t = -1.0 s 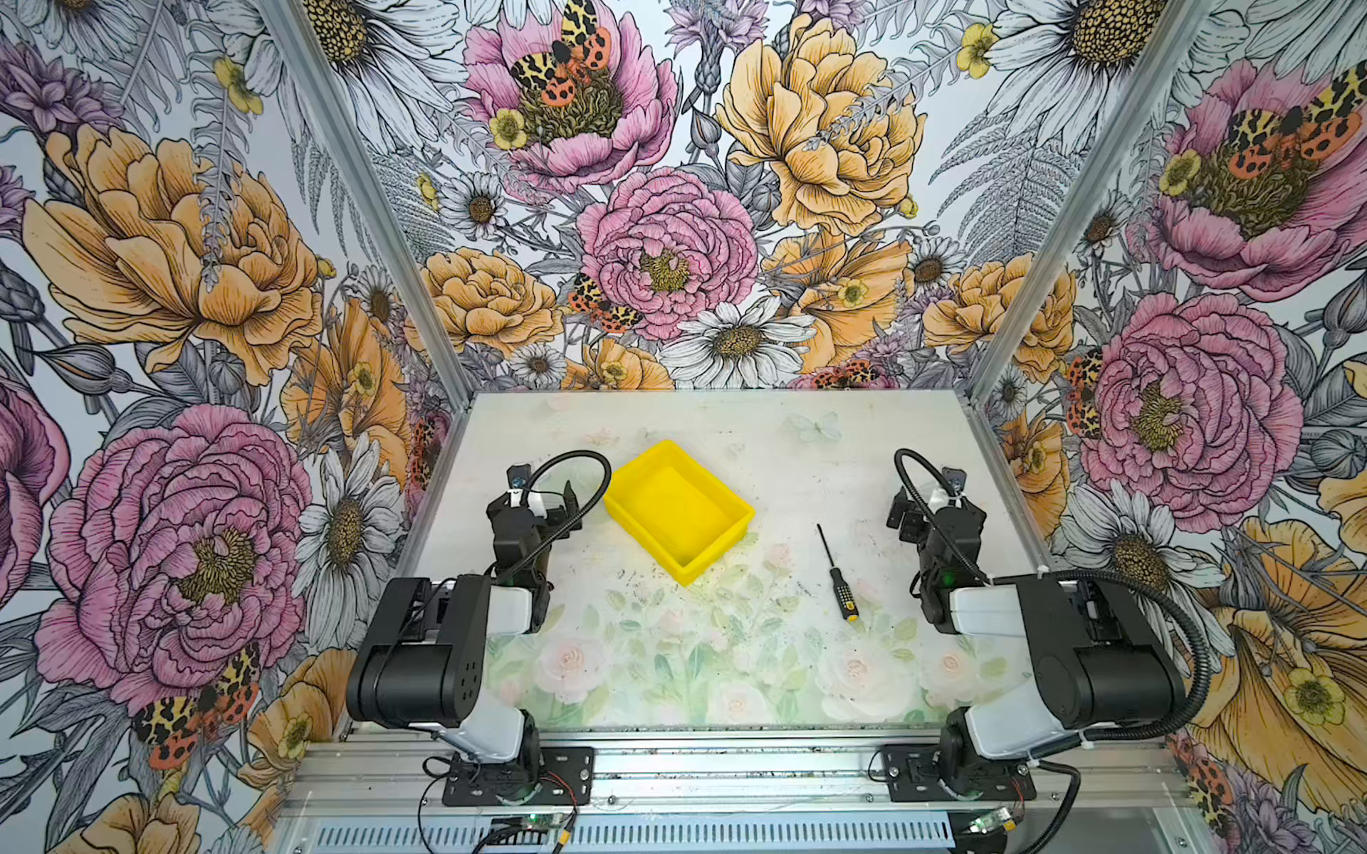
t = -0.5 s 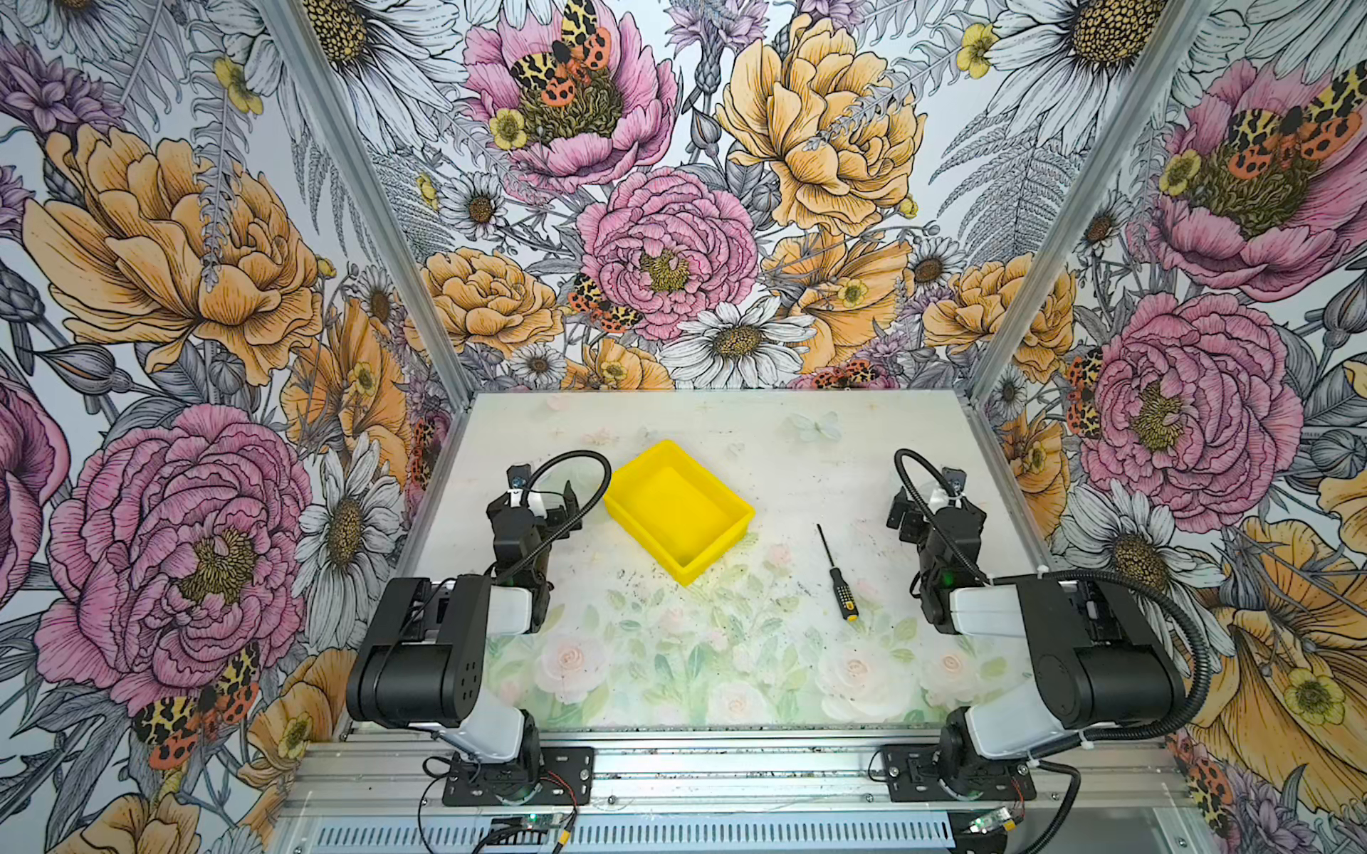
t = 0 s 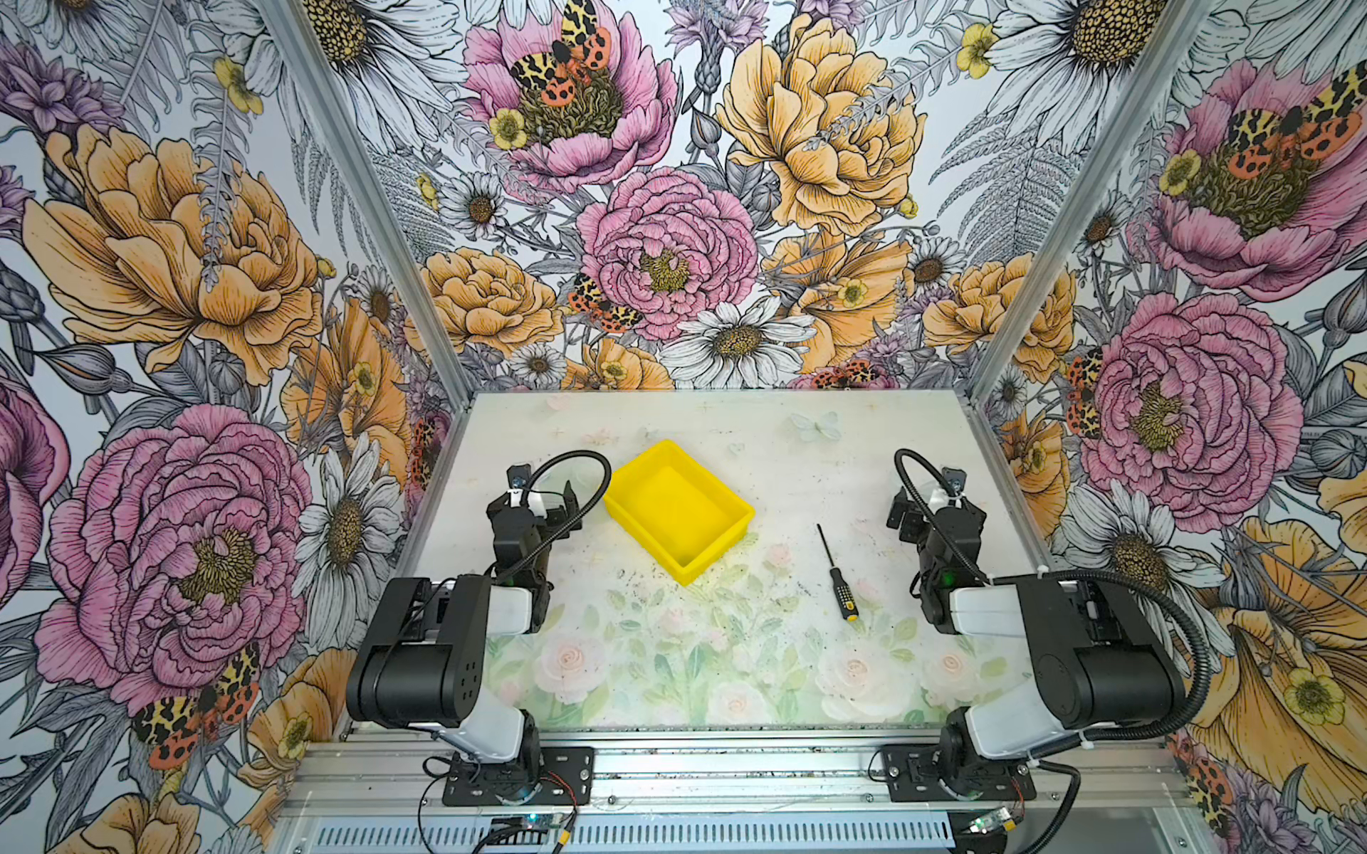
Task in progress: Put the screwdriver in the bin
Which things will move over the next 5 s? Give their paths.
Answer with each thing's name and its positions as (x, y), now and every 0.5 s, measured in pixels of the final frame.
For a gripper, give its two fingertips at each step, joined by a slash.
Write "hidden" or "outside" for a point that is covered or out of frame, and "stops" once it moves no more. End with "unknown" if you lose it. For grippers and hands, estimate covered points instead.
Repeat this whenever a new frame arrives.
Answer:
black and yellow screwdriver: (839, 579) (839, 579) (839, 579) (839, 579) (839, 579) (839, 579) (839, 579) (839, 579) (842, 576) (844, 555) (795, 485)
left gripper: (579, 525)/(570, 495) (578, 524)/(569, 494) (573, 522)/(561, 491) (568, 523)/(553, 495) (607, 532)/(600, 502) (649, 555)/(664, 521) (672, 576)/(696, 542) (677, 581)/(701, 547) (669, 579)/(692, 542) (664, 576)/(686, 540) (646, 567)/(661, 530)
right gripper: (891, 525)/(908, 527) (891, 525)/(908, 528) (897, 522)/(914, 529) (908, 515)/(925, 527) (859, 542)/(878, 549) (833, 570)/(857, 570) (826, 593)/(857, 590) (829, 606)/(863, 602) (837, 602)/(857, 600) (837, 589)/(857, 587) (796, 521)/(815, 517)

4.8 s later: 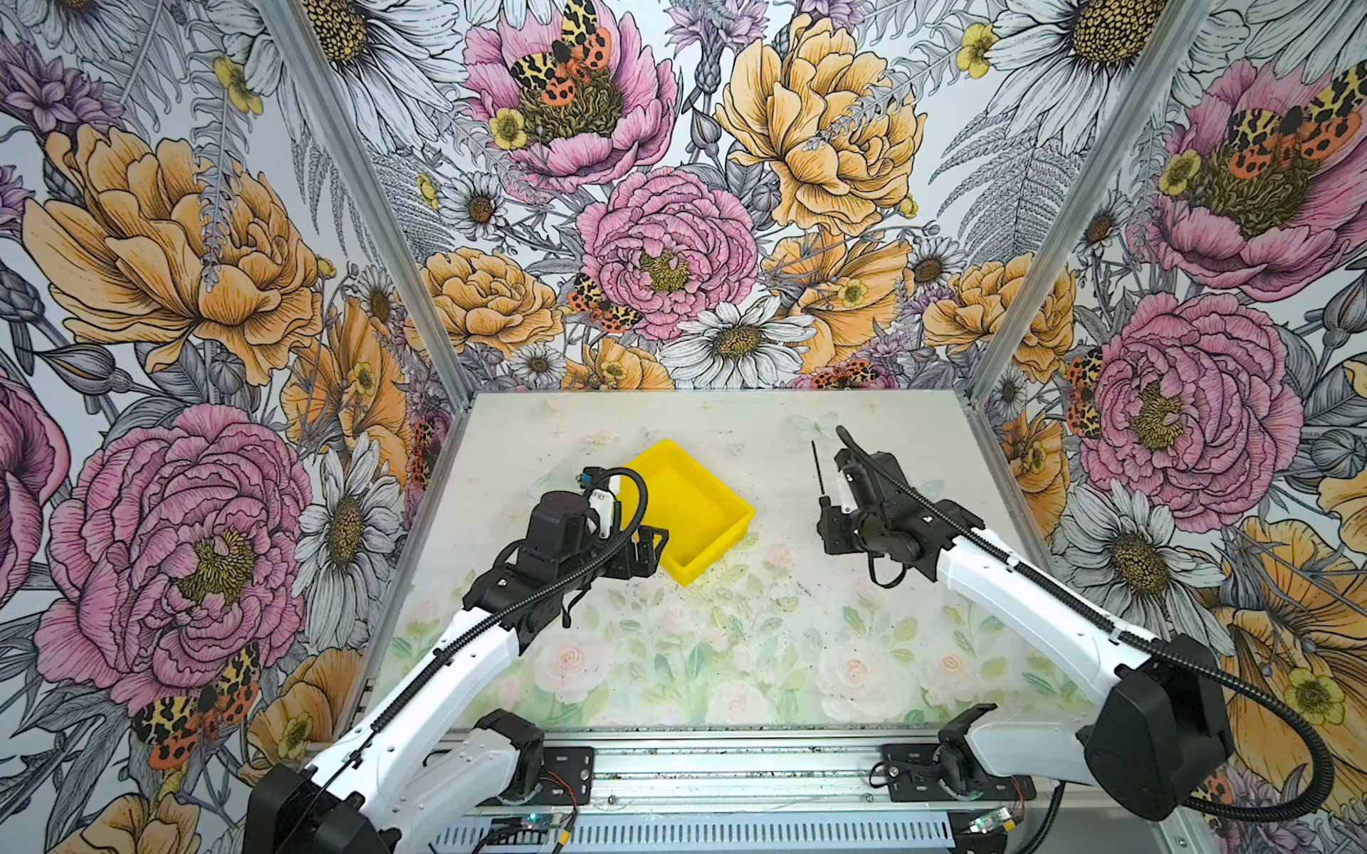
black and yellow screwdriver: (824, 500) (737, 455) (702, 469) (681, 487) (675, 497) (672, 510) stops
left gripper: (652, 570)/(669, 534) (634, 559)/(645, 523) (631, 561)/(642, 525) (633, 564)/(646, 527) (633, 564)/(647, 526) (630, 562)/(641, 524) (608, 552)/(609, 516) (585, 542)/(577, 509) (580, 537)/(571, 506) stops
right gripper: (822, 536)/(842, 534) (743, 491)/(763, 485) (706, 501)/(724, 494) (685, 516)/(702, 509) (678, 524)/(698, 517) (676, 520)/(701, 512) (750, 518)/(775, 515) (854, 523)/(875, 527) (900, 526)/(918, 533) stops

